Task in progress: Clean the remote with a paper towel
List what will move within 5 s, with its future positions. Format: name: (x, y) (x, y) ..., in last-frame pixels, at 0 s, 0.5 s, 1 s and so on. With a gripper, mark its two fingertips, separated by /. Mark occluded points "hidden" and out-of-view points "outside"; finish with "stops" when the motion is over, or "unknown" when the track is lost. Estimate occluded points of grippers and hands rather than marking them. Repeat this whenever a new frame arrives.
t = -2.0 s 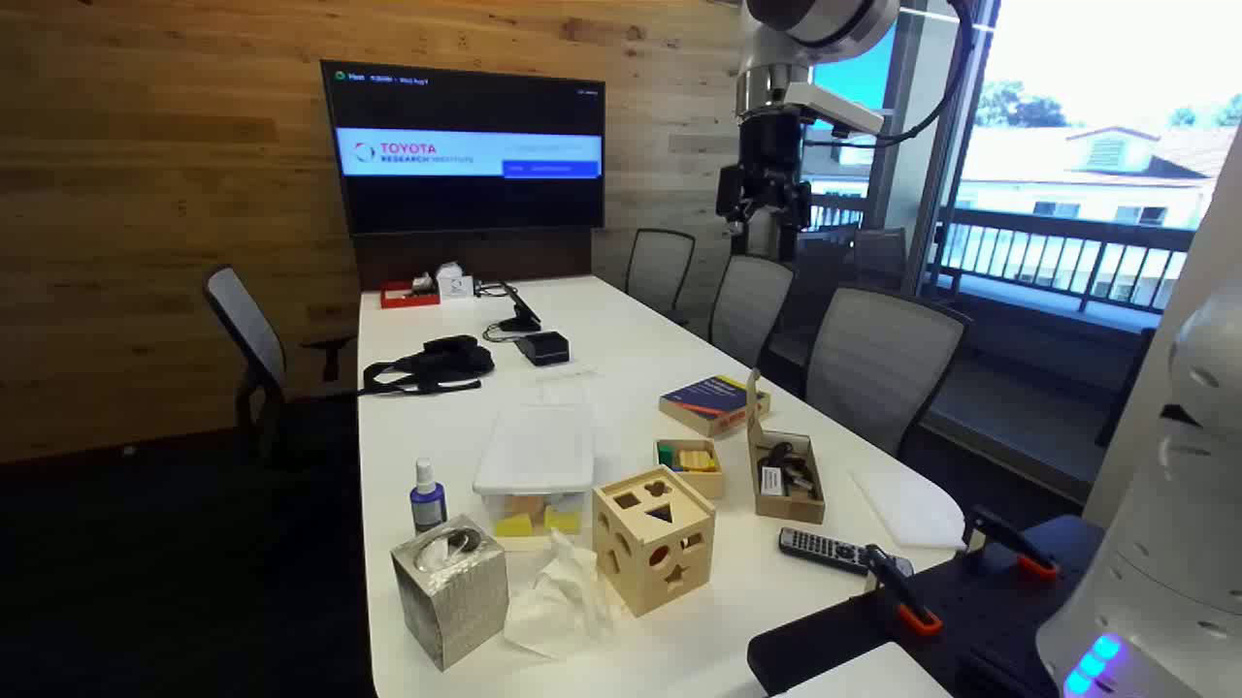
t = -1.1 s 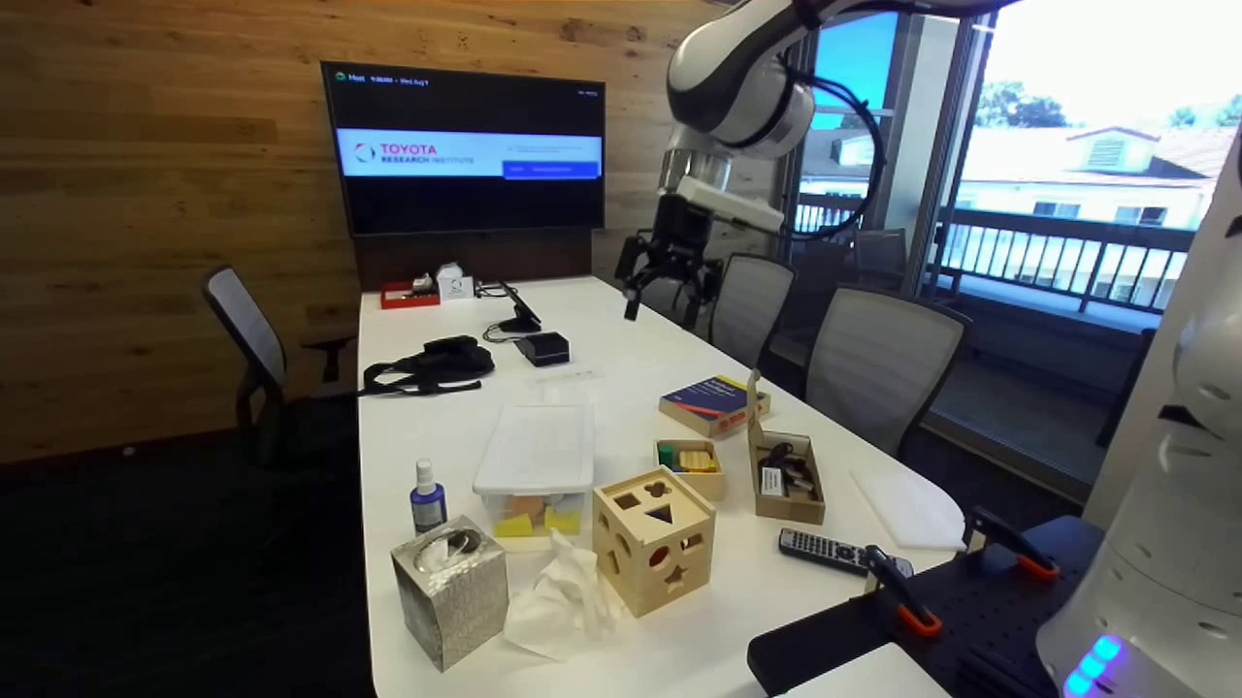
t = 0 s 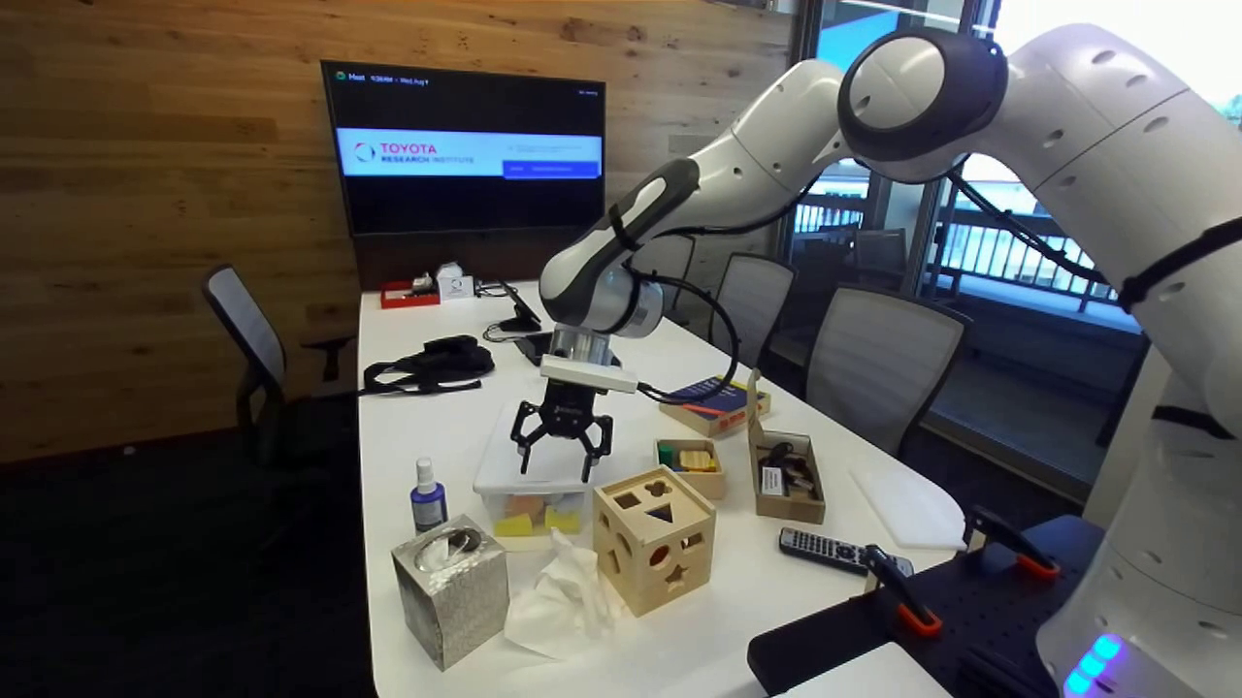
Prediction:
white paper towel: (561, 601) (561, 601) (561, 601) (561, 601) (561, 601) (562, 602) (563, 601) (557, 588) (540, 506) (578, 438) (672, 431)
gripper: (581, 481)/(526, 472) (559, 498)/(503, 487) (543, 528)/(488, 515) (547, 542)/(504, 529) (566, 559)/(530, 547) (597, 572)/(560, 561) (589, 580)/(571, 575) (564, 565)/(563, 565) (543, 485)/(542, 484) (593, 408)/(592, 408) (698, 401)/(697, 401)

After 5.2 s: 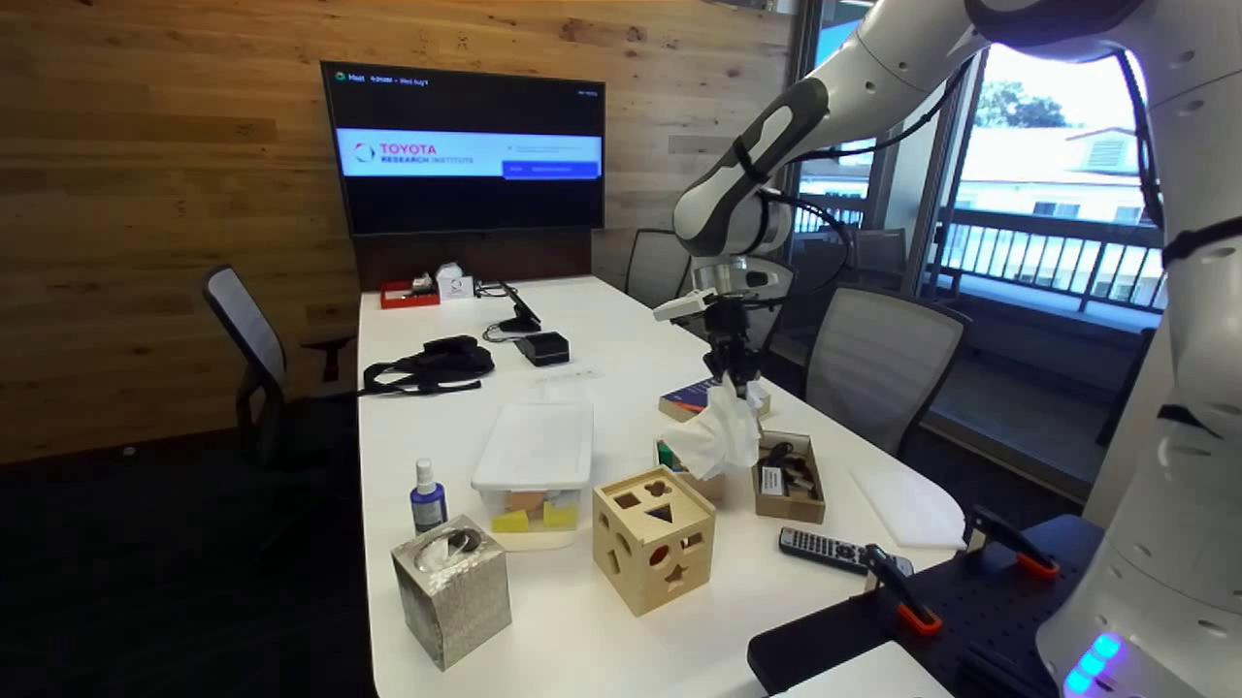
white paper towel: (714, 434) (760, 456) (764, 475) (773, 507) (792, 533) (821, 546) (832, 553) (839, 559) (814, 566) (796, 562) (801, 563)
gripper: (739, 409)/(738, 409) (784, 435)/(784, 434) (784, 443)/(784, 443) (793, 483)/(792, 483) (821, 512)/(820, 512) (863, 541)/(862, 540) (902, 552)/(901, 551) (881, 539)/(880, 539) (836, 543)/(836, 542) (810, 541)/(810, 541) (824, 543)/(824, 543)

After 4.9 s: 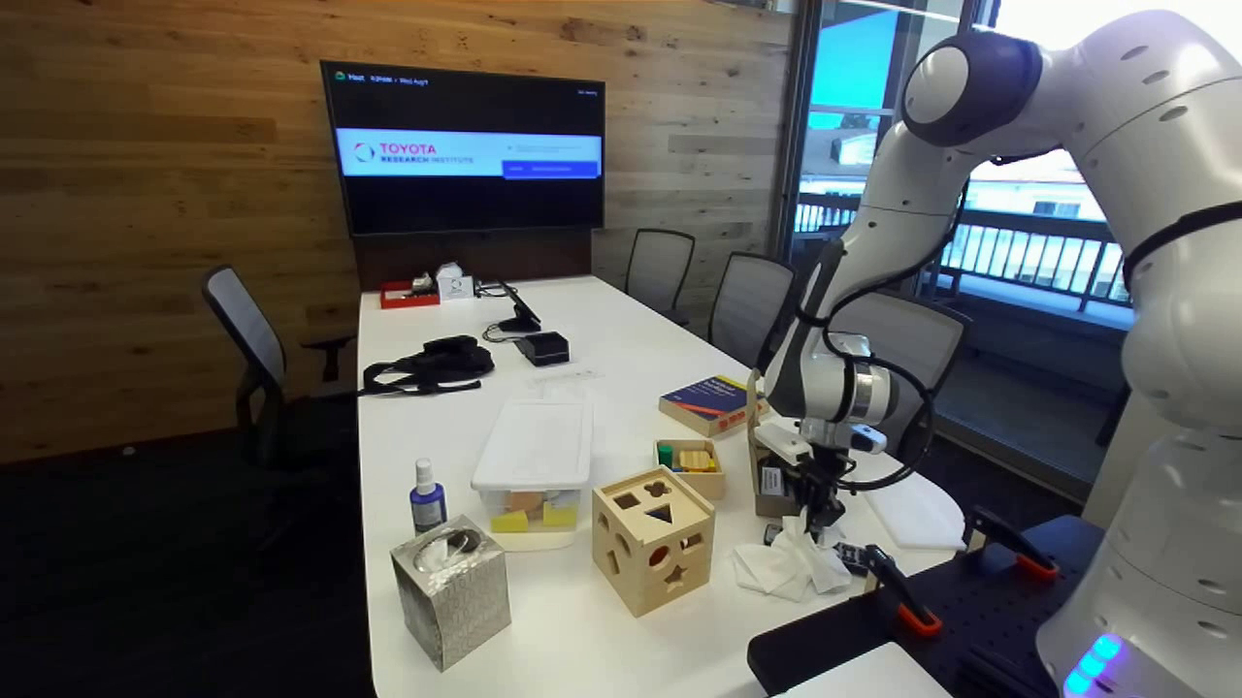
white paper towel: (792, 562) (825, 564) (819, 563) (773, 552) (781, 548) (820, 545) (825, 546) (827, 545) (782, 528) (790, 530) (832, 532)
black remote control: (829, 553) (872, 554) (865, 554) (817, 548) stops
gripper: (812, 542)/(811, 541) (858, 548)/(858, 548) (848, 546)/(848, 545) (789, 531)/(789, 530) (801, 524)/(801, 524) (875, 528)/(874, 528) (909, 524)/(908, 524) (835, 517)/(835, 516) (790, 507)/(789, 506) (812, 514)/(811, 514) (889, 528)/(889, 527)

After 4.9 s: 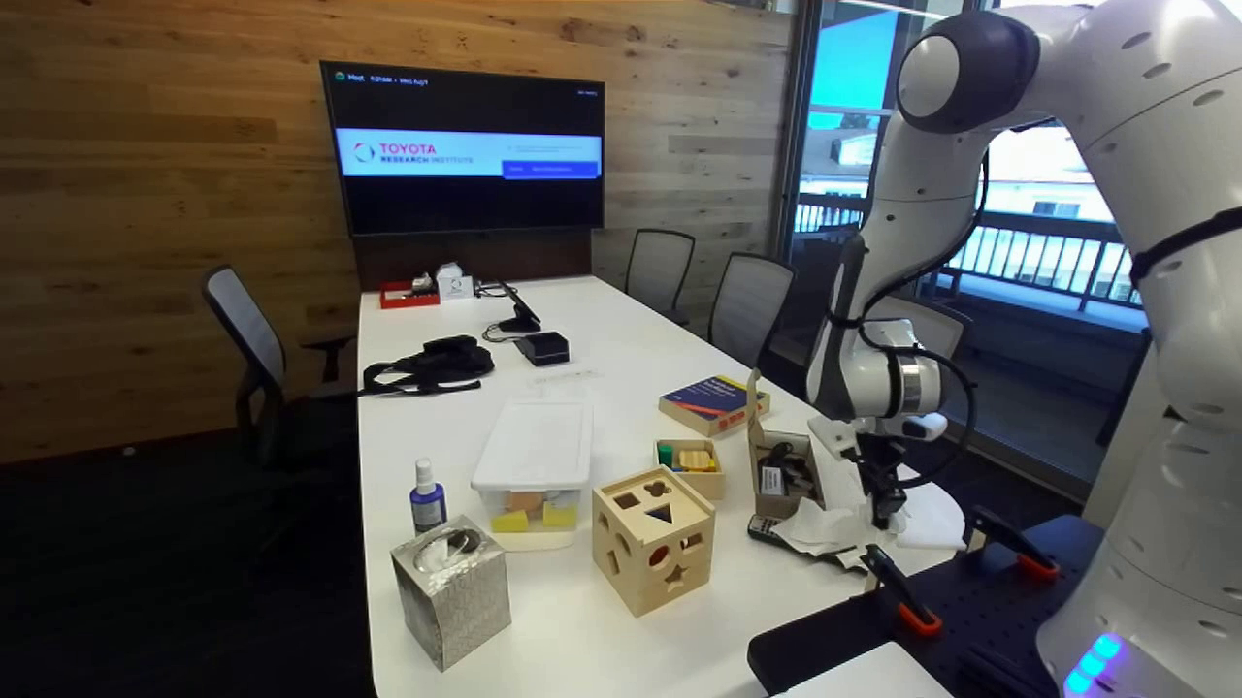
white paper towel: (831, 531) (839, 539) (826, 539) (797, 532) (790, 523) (761, 509) (703, 493) (646, 478) (594, 491) (546, 528) (527, 547)
gripper: (881, 526)/(880, 526) (907, 534)/(907, 534) (835, 520)/(834, 519) (794, 519)/(794, 519) (805, 513)/(804, 513) (789, 483)/(788, 482) (724, 468)/(723, 467) (651, 440)/(650, 440) (593, 464)/(591, 464) (541, 496)/(540, 496) (522, 519)/(521, 519)

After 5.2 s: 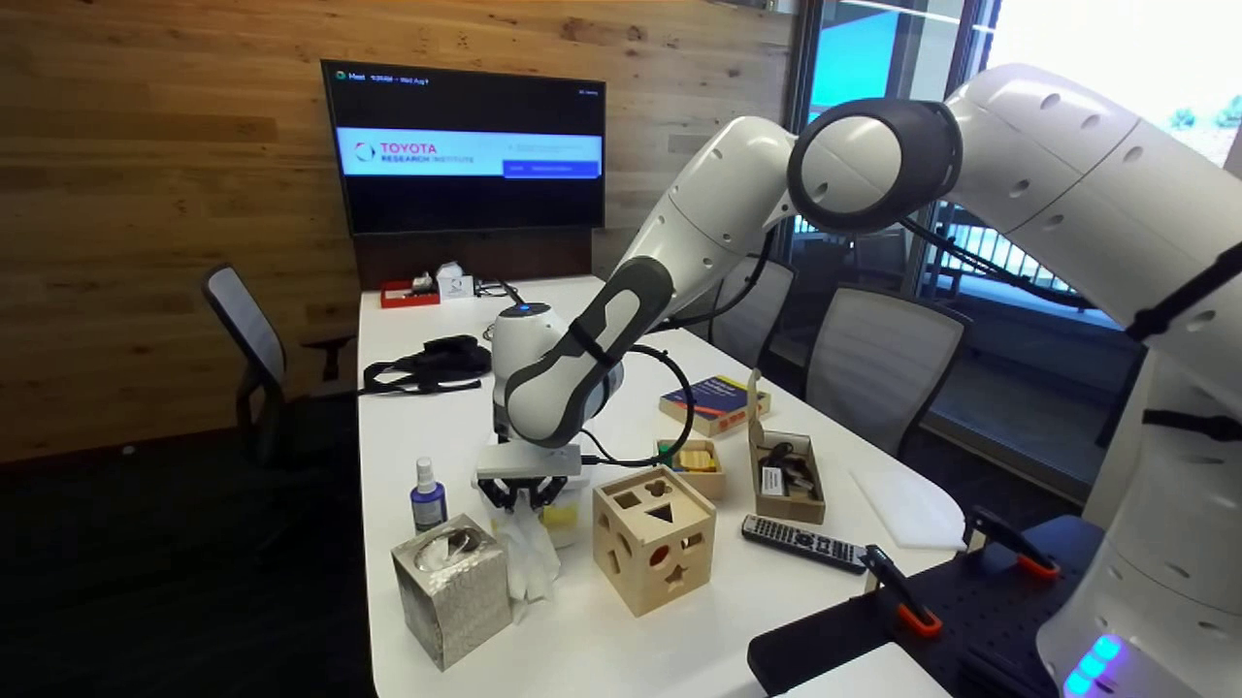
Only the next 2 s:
gripper: (529, 521)/(515, 522) (553, 511)/(509, 515) (582, 488)/(530, 493) (646, 446)/(598, 450) (717, 424)/(667, 425)

